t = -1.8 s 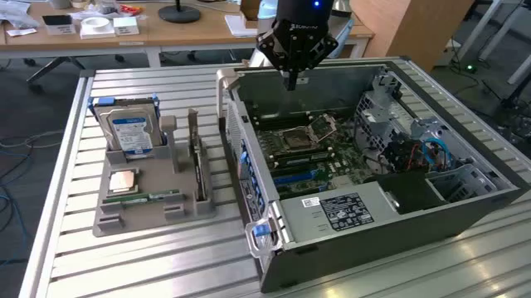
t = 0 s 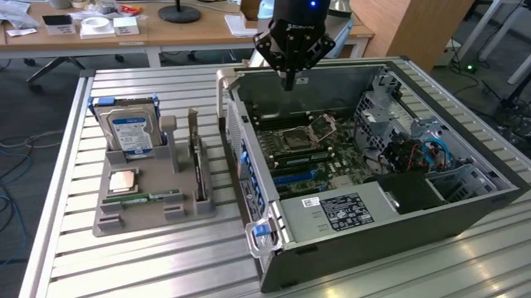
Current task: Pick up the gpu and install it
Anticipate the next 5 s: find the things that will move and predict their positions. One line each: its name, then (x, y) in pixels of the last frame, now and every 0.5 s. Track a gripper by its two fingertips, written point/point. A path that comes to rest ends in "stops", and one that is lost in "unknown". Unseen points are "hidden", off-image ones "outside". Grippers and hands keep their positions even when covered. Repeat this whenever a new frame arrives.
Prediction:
black two-finger gripper: (286, 89)/(291, 89) (282, 90)/(287, 90) (279, 90)/(284, 90) (274, 90)/(279, 90) (270, 91)/(275, 91) (265, 91)/(270, 91) (261, 92)/(266, 92) (256, 92)/(261, 92) (251, 93)/(256, 93) (248, 93)/(253, 93) (244, 93)/(249, 93)

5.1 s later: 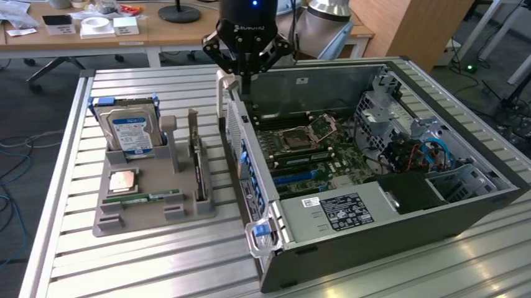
black two-finger gripper: (243, 94)/(248, 94) (240, 94)/(245, 94) (236, 94)/(241, 94) (232, 94)/(237, 94) (230, 95)/(235, 95) (227, 95)/(232, 95) (224, 95)/(229, 95) (220, 96)/(225, 96) (216, 96)/(221, 96) (211, 97)/(216, 97) (206, 98)/(211, 98)

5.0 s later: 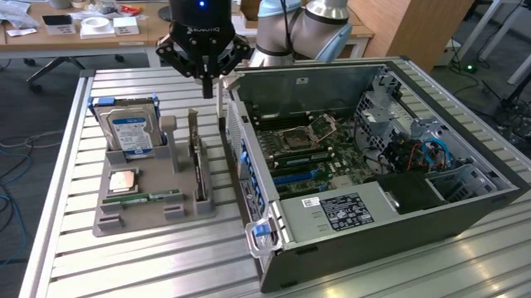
black two-finger gripper: (206, 98)/(211, 98) (203, 98)/(208, 98) (200, 98)/(205, 98) (197, 99)/(202, 99) (194, 99)/(199, 99) (192, 99)/(196, 99) (189, 100)/(194, 100) stops

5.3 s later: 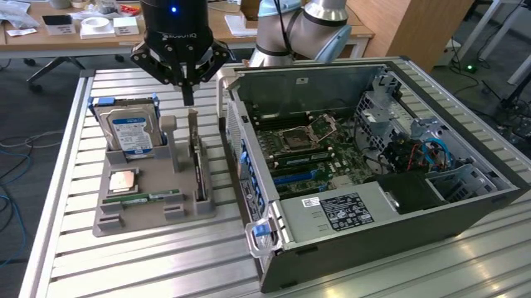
black two-finger gripper: (187, 104)/(192, 104) (187, 107)/(192, 107) (187, 109)/(192, 109) (187, 110)/(192, 110) (187, 111)/(192, 111) (187, 112)/(192, 112) (187, 113)/(192, 113) (187, 114)/(192, 114) (187, 116)/(192, 116) stops

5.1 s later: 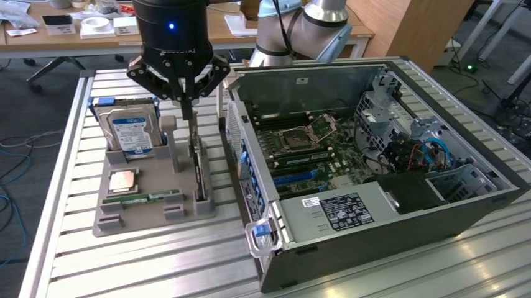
black two-finger gripper: (185, 118)/(190, 118) (186, 119)/(191, 119) (186, 119)/(191, 119) (186, 119)/(191, 119) (184, 119)/(193, 119) (179, 120)/(198, 118) (177, 121)/(201, 118) (177, 123)/(201, 121) (178, 127)/(202, 124) (178, 131)/(202, 128) (179, 135)/(202, 132)

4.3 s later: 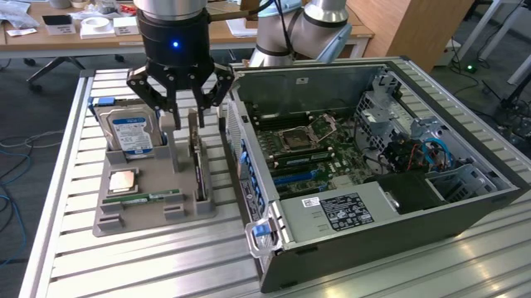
black two-finger gripper: (178, 129)/(202, 127) (179, 133)/(202, 131) (179, 137)/(203, 134) (180, 140)/(203, 137) (180, 143)/(203, 140) (181, 145)/(203, 143) (182, 149)/(203, 146) (182, 152)/(204, 150) stops

